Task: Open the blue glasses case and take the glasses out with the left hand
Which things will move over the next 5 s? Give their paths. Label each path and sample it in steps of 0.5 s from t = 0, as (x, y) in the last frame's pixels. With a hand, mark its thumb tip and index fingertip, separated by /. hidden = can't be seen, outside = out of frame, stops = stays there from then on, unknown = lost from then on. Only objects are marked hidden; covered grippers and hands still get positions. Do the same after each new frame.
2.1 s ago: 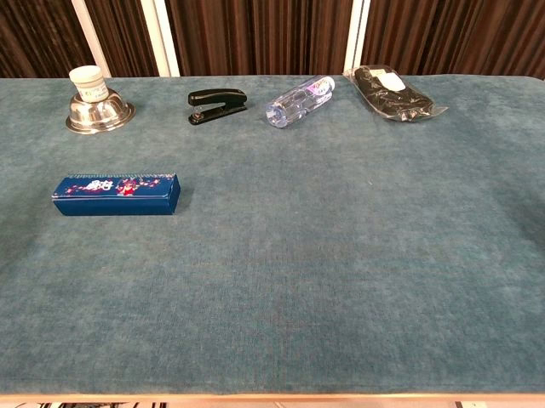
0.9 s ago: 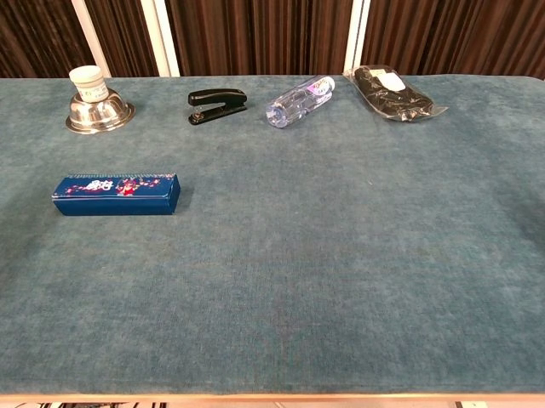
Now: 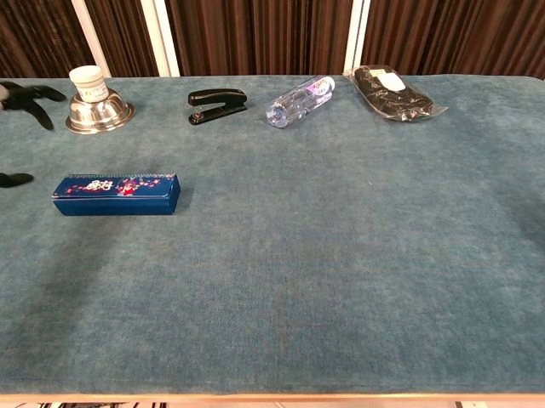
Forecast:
blue glasses case: (117, 195) (117, 195) (117, 195) (117, 195) (117, 195) (117, 194) (116, 192) (117, 189) (121, 188) (122, 186) (125, 182)
left robot hand: (32, 178)/(51, 128) (68, 195)/(83, 159) (90, 199)/(104, 165) (102, 201)/(114, 173) (105, 199)/(115, 175) (105, 197)/(115, 175) (104, 192)/(114, 171) (107, 186)/(117, 165) (113, 182)/(123, 158) (119, 166)/(129, 135) (115, 144)/(123, 109)

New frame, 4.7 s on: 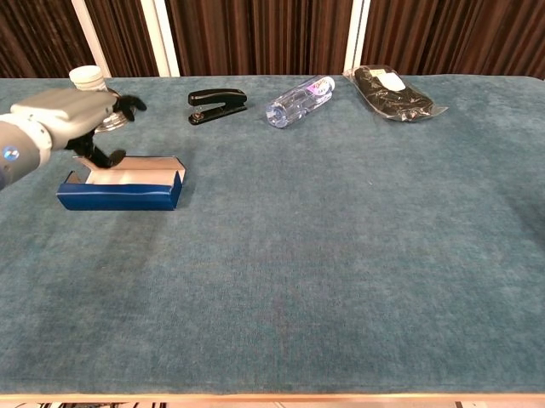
blue glasses case: (123, 184) (125, 180) (127, 180) (128, 180) (128, 181) (124, 183) (117, 192) (111, 208) (114, 222) (126, 229) (129, 232)
wire-rimmed glasses: hidden hidden hidden hidden hidden hidden hidden hidden (142, 212) (150, 212) (156, 210)
left robot hand: (124, 152)/(133, 121) (108, 139)/(116, 101) (62, 162)/(91, 113) (26, 189)/(73, 133) (31, 214)/(79, 164) (26, 231)/(72, 184) (18, 255)/(69, 209) (41, 273)/(96, 229) (85, 275)/(137, 234) (118, 269)/(161, 235) (135, 251)/(188, 193)

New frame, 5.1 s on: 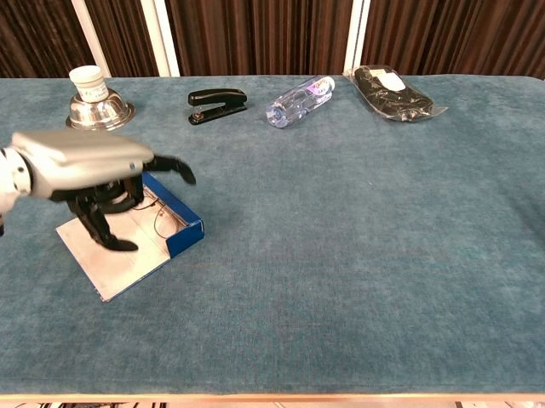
blue glasses case: (129, 233) (129, 233) (129, 233) (142, 227) (146, 219) (146, 218) (146, 218) (146, 218) (146, 218) (151, 209) (144, 192)
wire-rimmed glasses: (157, 209) (157, 209) (157, 210) (163, 203) (163, 195) (163, 193) (163, 193) (163, 193) (163, 193) (164, 183) (158, 163)
left robot hand: (137, 247)/(193, 183) (158, 216)/(201, 157) (177, 223)/(218, 165) (190, 206)/(224, 159) (188, 190)/(217, 148) (171, 188)/(197, 154) (158, 179)/(179, 157) (171, 184)/(184, 168) (170, 188)/(175, 174) (170, 173)/(175, 162) (166, 154)/(172, 145)

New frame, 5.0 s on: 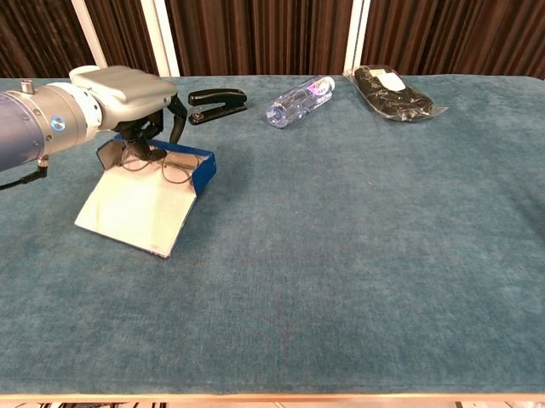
blue glasses case: (144, 192) (142, 174) (140, 176) (137, 176) (141, 174) (149, 174) stops
wire-rimmed glasses: (158, 163) (154, 147) (142, 168) (129, 214) (125, 232) stops
left robot hand: (166, 154)/(172, 145) (164, 134)/(171, 126) (160, 136)/(166, 128) (154, 138)/(161, 130) (147, 142)/(164, 115) (129, 146)/(155, 99) (135, 158)/(149, 124) (93, 215)/(110, 189) (101, 228)/(115, 210) (119, 229)/(129, 216) (126, 228)/(132, 219)

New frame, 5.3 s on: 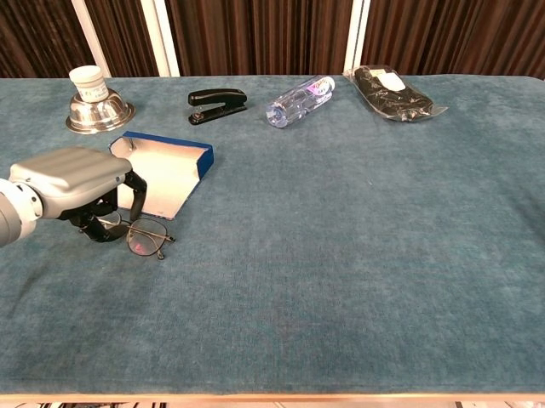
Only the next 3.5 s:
wire-rimmed glasses: (125, 232) (126, 232) (129, 229) (150, 218) (186, 213) (220, 204) (237, 204) (244, 208)
left robot hand: (128, 228)/(133, 221) (128, 227)/(132, 221) (131, 223)/(133, 219) (149, 212)/(151, 208) (182, 207)/(185, 203) (217, 200)/(218, 195) (232, 201)/(235, 192) (230, 211)/(241, 182)

